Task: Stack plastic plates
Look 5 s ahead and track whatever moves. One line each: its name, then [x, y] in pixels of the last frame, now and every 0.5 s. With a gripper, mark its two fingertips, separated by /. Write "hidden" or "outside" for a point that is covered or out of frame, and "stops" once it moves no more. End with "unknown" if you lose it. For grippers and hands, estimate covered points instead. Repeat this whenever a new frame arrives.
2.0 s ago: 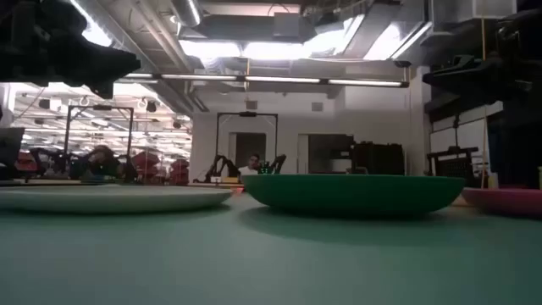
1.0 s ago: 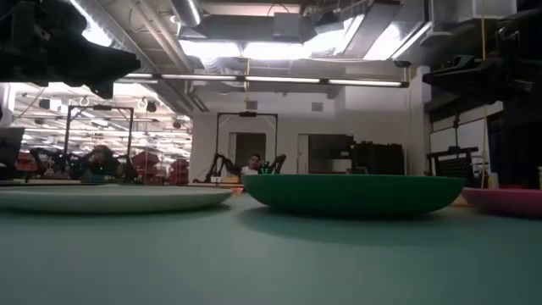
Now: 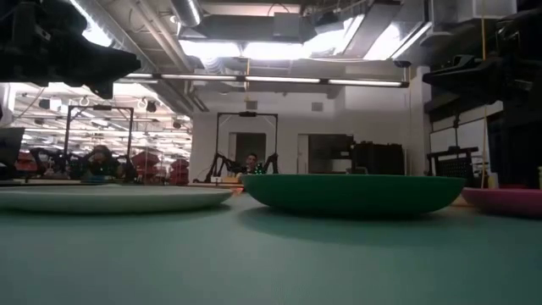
dark green plate: [353, 195] [353, 195] [353, 195] [353, 195] [353, 195] [353, 195] [353, 195] [354, 195] [366, 196] [373, 193] [325, 174]
robot's right gripper: [431, 81]/[425, 79] [424, 71]/[418, 70] [421, 25]/[416, 32] [375, 62]/[372, 61] [347, 103]/[340, 100] [339, 147]/[330, 145] [343, 174]/[334, 173] [357, 195]/[346, 196] [350, 195]/[350, 195] [343, 189]/[343, 189] [303, 159]/[303, 160]

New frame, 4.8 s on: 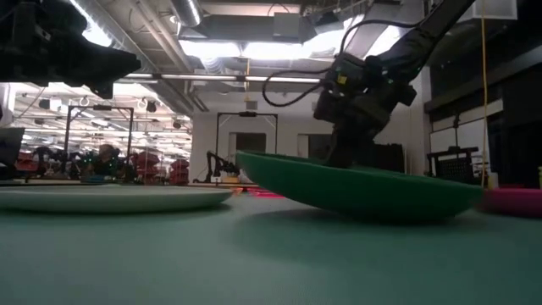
dark green plate: [359, 187] [274, 153] [210, 127] [163, 137] [141, 151] [141, 159] [127, 167] [112, 174] [100, 180] stops
robot's left gripper: [140, 64]/[136, 59] [140, 64]/[136, 59] [141, 63]/[138, 59] [143, 59]/[144, 55] [143, 59]/[144, 54] [143, 59]/[144, 55] [143, 59]/[144, 55] [144, 63]/[144, 59] [145, 66]/[145, 62] [145, 70]/[145, 66] [145, 72]/[145, 68]
robot's right gripper: [320, 174]/[320, 174] [270, 121]/[270, 121] [228, 87]/[228, 87] [204, 113]/[204, 113] [189, 132]/[189, 132] [188, 134]/[189, 134] [185, 134]/[189, 134] [191, 125]/[193, 127] [242, 94]/[241, 96] [304, 54]/[299, 56] outside

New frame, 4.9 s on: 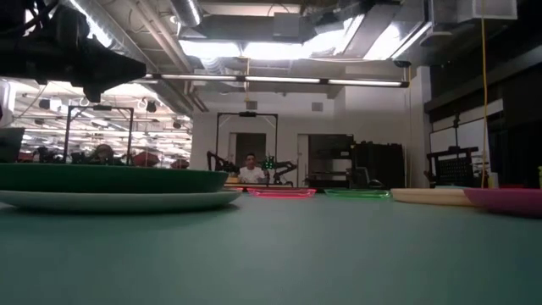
robot's right gripper: [379, 3]/[365, 9] outside [459, 18]/[446, 18] [458, 88]/[449, 88] [451, 130]/[441, 130] [433, 133]/[425, 132] [441, 132]/[430, 132] [453, 158]/[440, 159] [460, 175]/[445, 176] [464, 177]/[448, 177] [473, 191]/[457, 193]

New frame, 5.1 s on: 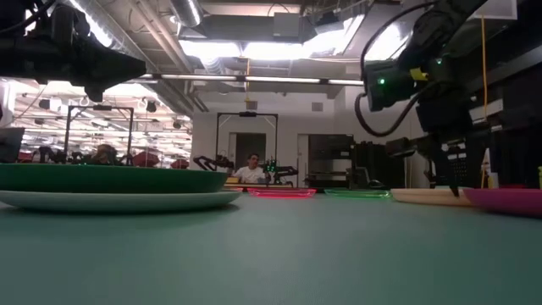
pink plate: [534, 202] [536, 202] [524, 199] [459, 186] [388, 173] [332, 165] [302, 160] [294, 158] [289, 156] [287, 153] [288, 149]
robot's left gripper: [145, 70]/[145, 66] [145, 70]/[145, 66] [145, 67]/[145, 62] [139, 28]/[136, 20] [151, 36]/[148, 22] [192, 35]/[192, 20] [258, 52]/[264, 45] [264, 94]/[272, 92] [255, 104]/[265, 103] [248, 123]/[257, 123] [251, 123]/[254, 123]
robot's right gripper: [475, 196]/[459, 197] [483, 208]/[470, 210] [473, 205]/[472, 205] [391, 179]/[391, 179] [318, 142]/[318, 142] [306, 134]/[306, 134] [303, 131]/[303, 131] [299, 127]/[299, 127] [299, 127]/[299, 127] [295, 123]/[295, 123] [294, 123]/[295, 123]

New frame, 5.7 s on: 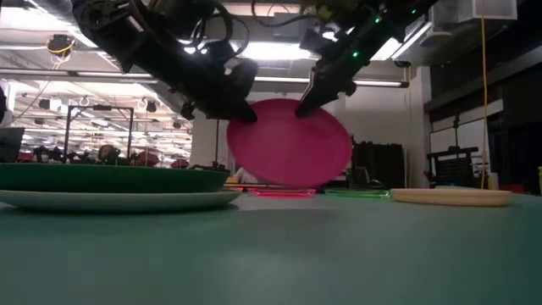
pink plate: [289, 143] [292, 123] [271, 97] [167, 84] [121, 132] [119, 155] hidden hidden hidden hidden hidden
robot's left gripper: [255, 118]/[256, 118] [264, 94]/[265, 94] [257, 81]/[258, 81] [186, 67]/[186, 66] [151, 121]/[151, 120] [146, 158]/[146, 157] stops
robot's right gripper: [298, 113]/[298, 111] [318, 73]/[316, 73] [342, 59]/[339, 59] [349, 70]/[345, 70] [349, 72]/[345, 72] [348, 72]/[345, 72] [349, 72]/[345, 72] [357, 78]/[353, 78] [362, 81]/[358, 82] [383, 98]/[379, 98] [411, 134]/[408, 132]

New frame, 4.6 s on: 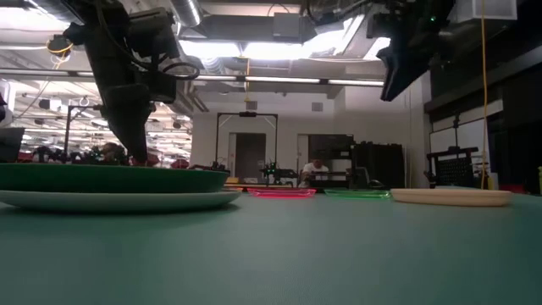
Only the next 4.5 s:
beige plate: [451, 197] [451, 197] [451, 197] [451, 197] [450, 197] [437, 197] [428, 197] [426, 194] [415, 181] [389, 166]
translucent green plate: [358, 194] [358, 194] [358, 194] [358, 194] [358, 194] [350, 194] [344, 194] stops
robot's left gripper: [144, 161]/[145, 161] [144, 161]/[146, 161] [144, 161]/[146, 161] [144, 161]/[146, 160] [145, 161]/[147, 160] [146, 161]/[148, 160] [160, 156]/[163, 154] [161, 155]/[164, 154] [161, 155]/[164, 154] [184, 144]/[187, 141]
robot's right gripper: [387, 100]/[383, 100] [421, 151]/[418, 149] [437, 183]/[432, 181] [428, 182]/[424, 181] [435, 199]/[431, 196] [439, 207]/[435, 204] [437, 206]/[437, 205] [440, 204]/[440, 204] [441, 183]/[441, 183] [402, 162]/[402, 162]

